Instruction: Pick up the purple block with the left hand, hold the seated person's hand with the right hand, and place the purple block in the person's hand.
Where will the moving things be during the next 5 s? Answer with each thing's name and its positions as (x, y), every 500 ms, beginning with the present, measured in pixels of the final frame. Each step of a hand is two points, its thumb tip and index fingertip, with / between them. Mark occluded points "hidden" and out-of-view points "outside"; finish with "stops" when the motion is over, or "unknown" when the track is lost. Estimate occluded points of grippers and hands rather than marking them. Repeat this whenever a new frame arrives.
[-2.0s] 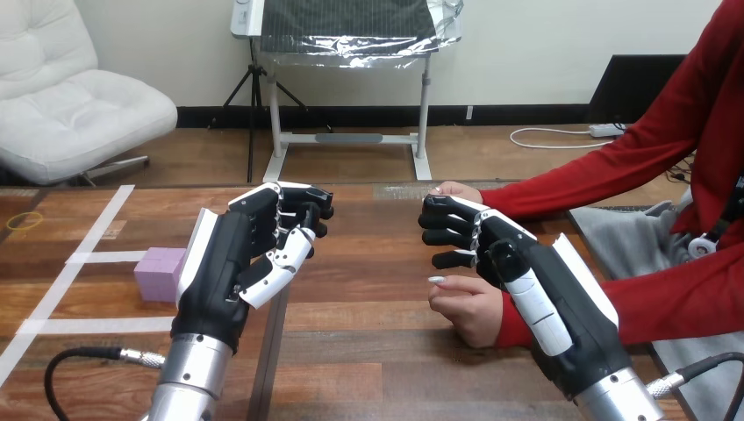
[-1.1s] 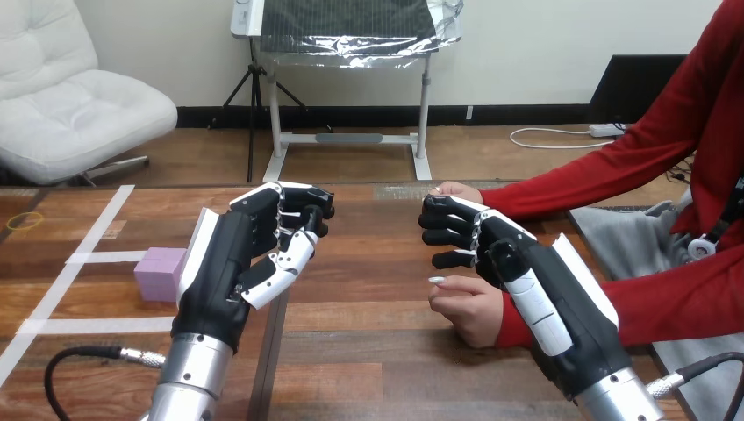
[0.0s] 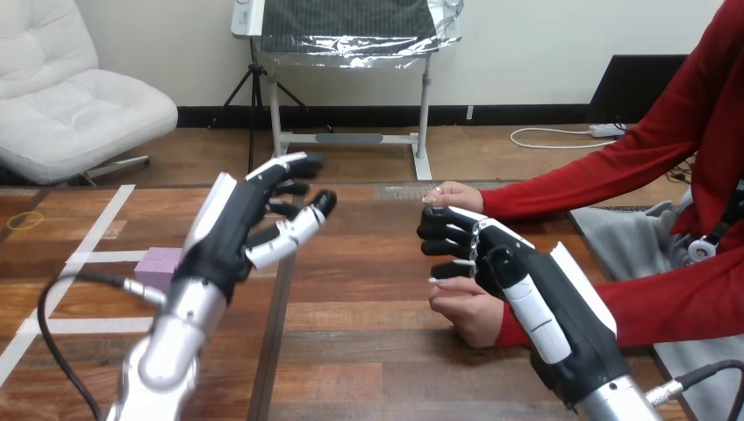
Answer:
left robot hand: (331, 194)/(323, 162) (324, 187)/(306, 150) (320, 194)/(294, 164) (317, 210)/(291, 185) (296, 226)/(265, 198) (267, 220)/(234, 191) (245, 208)/(209, 176) (237, 211)/(198, 178) (232, 216)/(191, 184) (228, 222)/(183, 190) (225, 238)/(178, 205)

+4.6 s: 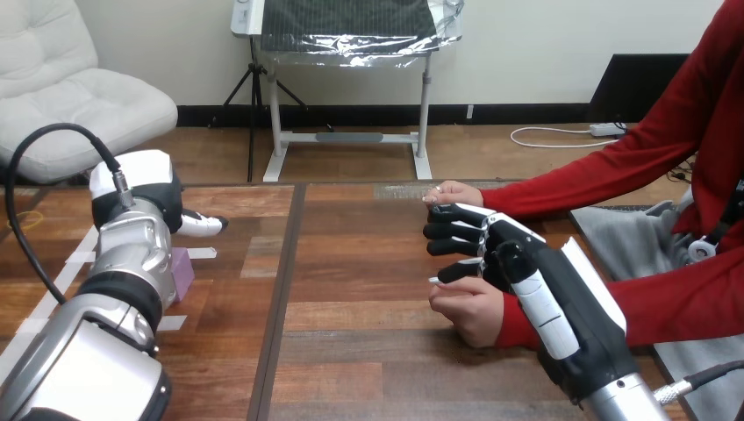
purple block: (164, 274) (164, 274) (164, 274) (164, 274) (164, 274) (164, 277) (167, 282) (171, 287) stops
left robot hand: (227, 223)/(181, 191) (225, 241)/(177, 209) (222, 259)/(172, 227) (214, 278)/(165, 249) (217, 277)/(167, 249) (219, 280)/(170, 254) (223, 277)/(180, 255) (225, 274)/(191, 263) (224, 264)/(193, 259) (221, 255)/(193, 253) (220, 251)/(192, 249)

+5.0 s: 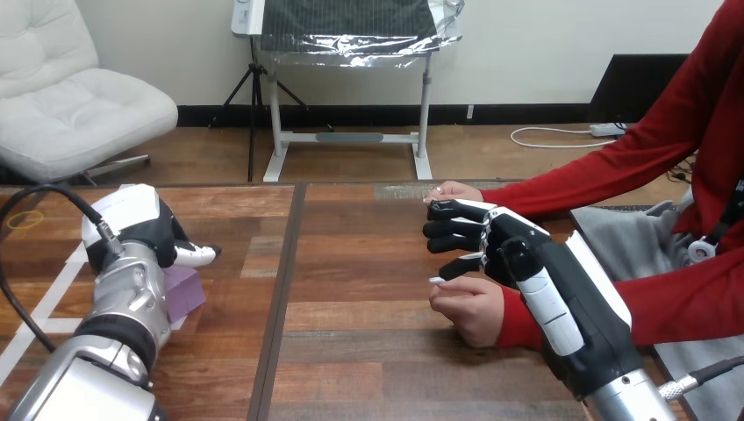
left robot hand: (220, 251)/(192, 249) (223, 261)/(188, 254) (227, 270)/(185, 258) (230, 279)/(181, 263) (224, 295)/(178, 265) (219, 310)/(174, 266) (212, 320)/(175, 265) (196, 315)/(180, 259) (189, 302)/(172, 257) (195, 296)/(176, 253) (205, 294)/(183, 250)

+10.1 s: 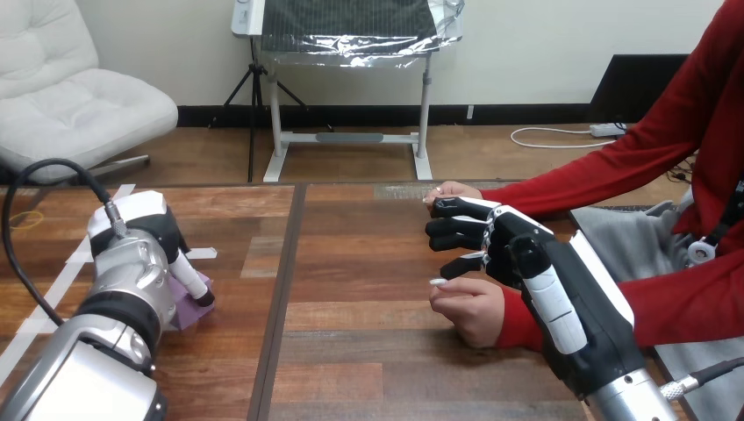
purple block: (184, 298) (182, 299) (181, 301) (173, 305) (164, 309) stops
left robot hand: (209, 302)/(188, 254) (207, 304)/(185, 256) (205, 307)/(182, 258) (196, 315)/(174, 265) (189, 325)/(167, 273) (189, 328)/(167, 275) (191, 326)/(169, 275) (196, 317)/(173, 272) (201, 307)/(176, 268) stops

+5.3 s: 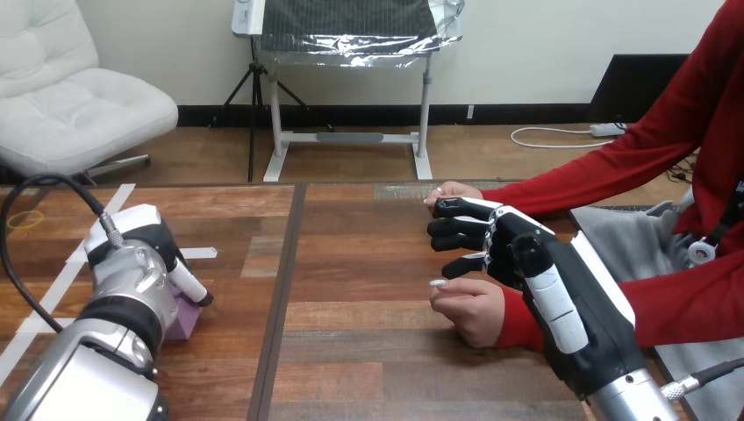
purple block: (171, 311) (170, 311) (171, 313) (193, 295) (216, 261) (228, 230) (223, 227) (214, 230) (212, 230) (213, 240) (216, 254)
left robot hand: (208, 304)/(184, 266) (208, 305)/(184, 266) (213, 311)/(186, 269) (233, 287)/(203, 249) (253, 252)/(225, 222) (265, 220)/(236, 194) (258, 214)/(229, 190) (246, 212)/(217, 192) (242, 207)/(211, 191) (241, 212)/(210, 199) (244, 223)/(213, 210)

